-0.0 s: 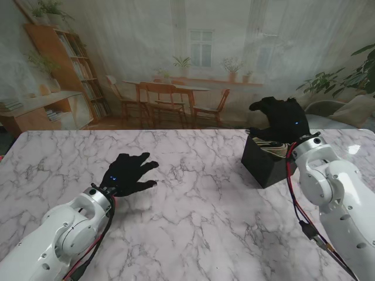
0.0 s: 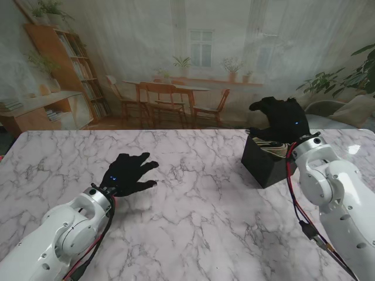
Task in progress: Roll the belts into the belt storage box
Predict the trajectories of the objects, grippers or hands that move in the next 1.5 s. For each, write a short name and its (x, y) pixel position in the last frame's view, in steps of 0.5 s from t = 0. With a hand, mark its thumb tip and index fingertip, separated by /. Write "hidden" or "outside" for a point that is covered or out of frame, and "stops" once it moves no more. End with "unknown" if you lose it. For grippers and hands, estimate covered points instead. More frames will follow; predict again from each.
left hand: (155, 184)/(158, 165) (161, 176)/(161, 161) stops
right hand: (247, 132)/(251, 108) (212, 159)/(213, 140) (197, 173)/(197, 156) (201, 170)/(201, 154)

